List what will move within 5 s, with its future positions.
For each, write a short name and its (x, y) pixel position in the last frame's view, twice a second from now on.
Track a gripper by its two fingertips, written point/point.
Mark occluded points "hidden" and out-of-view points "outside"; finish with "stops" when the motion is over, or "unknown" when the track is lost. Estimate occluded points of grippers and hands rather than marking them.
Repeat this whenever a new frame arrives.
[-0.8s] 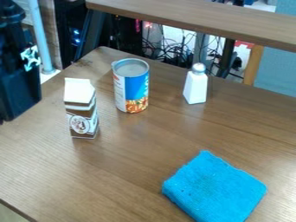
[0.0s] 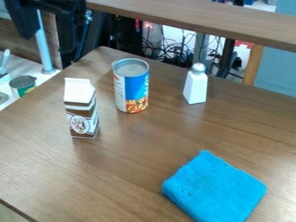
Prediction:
brown and white milk carton: (81, 109) (81, 109) (81, 109) (81, 109) (81, 108) (89, 110) (96, 112) (96, 112) (94, 112) (92, 95) (90, 78)
black robot gripper: (28, 38)/(66, 53) (1, 47)/(31, 57) (7, 76)/(45, 80) (35, 77)/(72, 82) (49, 79)/(82, 83) (55, 78)/(90, 81) (62, 76)/(97, 79) (69, 86)/(102, 89) (70, 101)/(102, 107) (67, 87)/(99, 91) (64, 72)/(96, 75)

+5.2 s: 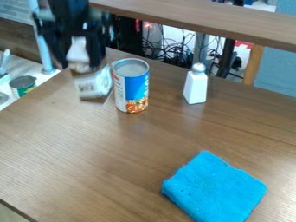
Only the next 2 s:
brown and white milk carton: (90, 71) (148, 66) (185, 74) (190, 96) (191, 96)
black robot gripper: (63, 67)/(94, 69) (121, 59)/(151, 62) (159, 65)/(187, 70) (168, 86)/(191, 95) (171, 84)/(192, 94)

